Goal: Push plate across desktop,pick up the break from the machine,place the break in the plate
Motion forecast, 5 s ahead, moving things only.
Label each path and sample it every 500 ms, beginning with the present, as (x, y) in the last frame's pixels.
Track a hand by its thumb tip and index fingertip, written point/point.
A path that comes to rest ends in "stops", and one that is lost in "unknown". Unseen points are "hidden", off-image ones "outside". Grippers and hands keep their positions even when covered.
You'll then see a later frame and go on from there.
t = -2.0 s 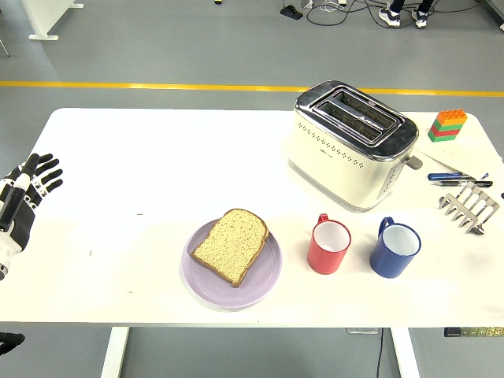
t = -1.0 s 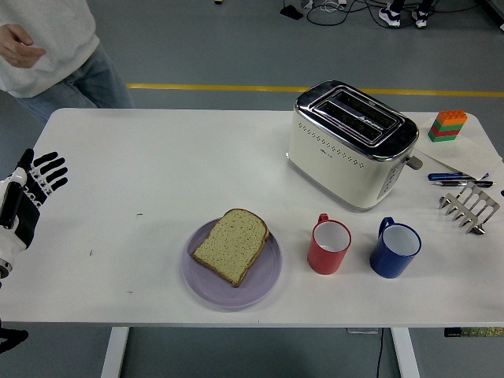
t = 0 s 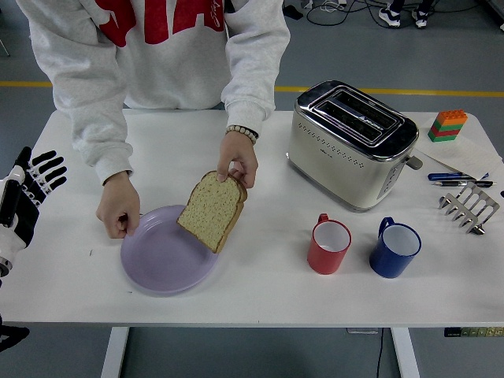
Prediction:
purple plate: (170, 250) (130, 248) (130, 248) (130, 248) (130, 248) (130, 248) (130, 248) (130, 248) (130, 248) (130, 248) (139, 251)
slice of bread: (213, 210) (312, 95) (356, 108) (350, 119) stops
left robot hand: (28, 148)/(54, 154) (25, 148)/(54, 154) (25, 150)/(55, 156) (23, 153)/(53, 158) (9, 163)/(37, 165) (3, 187)/(23, 178) (20, 218)/(35, 194) (38, 232)/(54, 204) (48, 234)/(65, 209) (59, 234)/(77, 210) (76, 234)/(94, 210)
human hand on the left: (131, 233)/(123, 235) (98, 226)/(89, 226) (102, 227)/(90, 228) (98, 201)/(86, 203) (89, 83)/(85, 89) (132, 38)/(129, 41) outside outside outside outside outside
human hand on the right: (221, 179)/(245, 187) (318, 64)/(339, 68) (356, 83)/(376, 78) (320, 81)/(342, 78) (246, 35)/(254, 36) (261, 34)/(266, 36) outside outside outside outside outside

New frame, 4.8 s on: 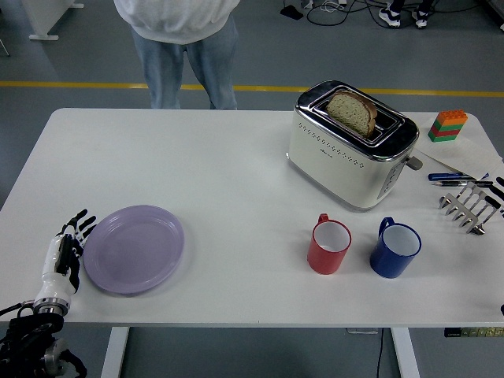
purple plate: (134, 250) (147, 254) (165, 257) (176, 258) (182, 259) (192, 261) (203, 262) (215, 261) (227, 261) (235, 261) (240, 261)
left robot hand: (68, 235)/(86, 211) (87, 232)/(106, 208) (106, 233)/(125, 209) (117, 232)/(137, 208) (119, 231)/(142, 208) (128, 229)/(152, 207) (137, 226)/(163, 205) (149, 221)/(174, 200) (160, 218)/(187, 199) (169, 216)/(196, 198) (175, 214)/(201, 195)
right robot hand: outside outside (502, 197)/(501, 176) (502, 197)/(499, 175) (502, 197)/(498, 175) (502, 196)/(496, 174) (502, 195)/(495, 174) (502, 194)/(494, 173) (502, 192)/(492, 174) (501, 192)/(490, 175) (500, 194)/(487, 174)

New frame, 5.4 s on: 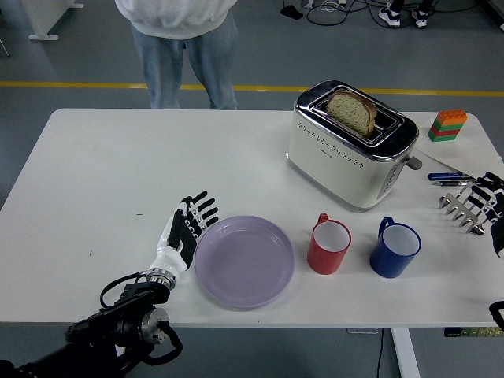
left robot hand: (180, 211)/(206, 193) (182, 211)/(208, 194) (183, 210)/(211, 192) (157, 191)/(183, 168) (113, 185)/(147, 163) (66, 184)/(110, 164) (50, 184)/(95, 162) (52, 183)/(97, 161) (61, 185)/(107, 164) (77, 188)/(121, 169) (76, 191)/(121, 170)
right robot hand: (499, 194)/(487, 173) (499, 194)/(486, 173) (499, 194)/(487, 173) (502, 171)/(494, 152) (482, 135)/(484, 116) (456, 97)/(469, 77) (401, 78)/(417, 47) (357, 84)/(366, 50) (344, 102)/(348, 68) (341, 117)/(345, 86) (343, 118)/(350, 88)

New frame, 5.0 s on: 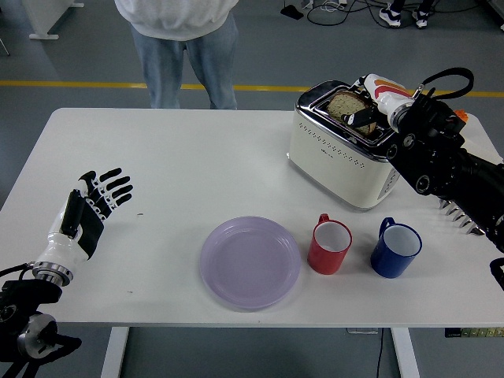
slice of bread: (350, 119) (350, 116) (348, 103) (355, 70) (351, 48) (302, 112) (273, 172) (254, 217) (247, 242) (244, 251) (234, 252)
left robot hand: (76, 191)/(121, 170) (73, 189)/(118, 167) (66, 186)/(111, 162) (56, 182)/(102, 159) (50, 181)/(96, 157) (44, 184)/(89, 160) (40, 199)/(82, 177) (37, 207)/(77, 186) (21, 208)/(53, 178) (0, 214)/(21, 172) (0, 211)/(21, 168)
right robot hand: (343, 118)/(350, 88) (349, 112)/(355, 88) (347, 92)/(351, 70) (354, 54)/(360, 30) (357, 27)/(370, 4) (310, 91)/(322, 69) (281, 151)/(292, 131) (261, 196)/(272, 178) (253, 221)/(263, 203) (248, 231)/(256, 212) (236, 233)/(242, 212)

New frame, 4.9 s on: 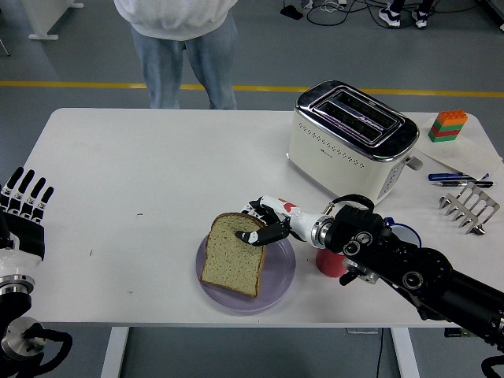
slice of bread: (234, 254) (234, 248) (233, 239) (233, 237) (236, 242) stops
left robot hand: (0, 211)/(21, 169) (0, 209)/(21, 167) (0, 210)/(21, 167) (0, 210)/(21, 167) (0, 210)/(21, 167) (0, 209)/(19, 166) (0, 215)/(17, 164) (0, 216)/(18, 166) (0, 212)/(21, 168) (2, 202)/(29, 163) (3, 189)/(41, 155)
right robot hand: (236, 234)/(242, 213) (237, 230)/(241, 209) (241, 225)/(243, 201) (245, 217)/(244, 192) (248, 207)/(244, 182) (249, 159)/(247, 132) (341, 74)/(325, 34) (439, 57)/(423, 19) (498, 89)/(488, 53) (502, 154)/(502, 117) (502, 170)/(502, 135)

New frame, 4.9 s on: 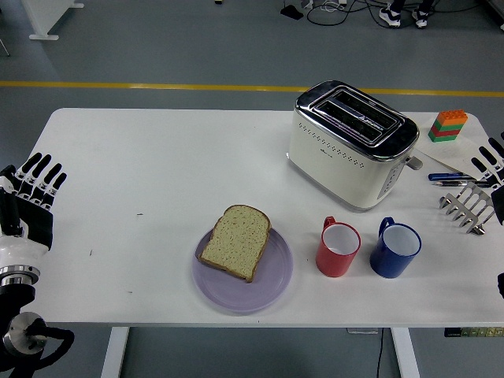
left robot hand: (2, 191)/(39, 154) (6, 183)/(48, 156) (13, 174)/(59, 152) (31, 158)/(72, 139) (31, 138)/(57, 134) (0, 150)/(28, 132) (1, 143)/(35, 135) (1, 146)/(35, 138) (0, 161)/(32, 126) (0, 163)/(31, 123) (0, 167)/(28, 128)
right robot hand: (502, 169)/(502, 134) (502, 174)/(502, 140) (502, 180)/(501, 145) (502, 184)/(501, 150) (502, 185)/(501, 150) (502, 186)/(502, 152) (502, 189)/(501, 155) (502, 195)/(499, 161) (502, 191)/(501, 155) (502, 186)/(502, 152) (502, 189)/(499, 161)

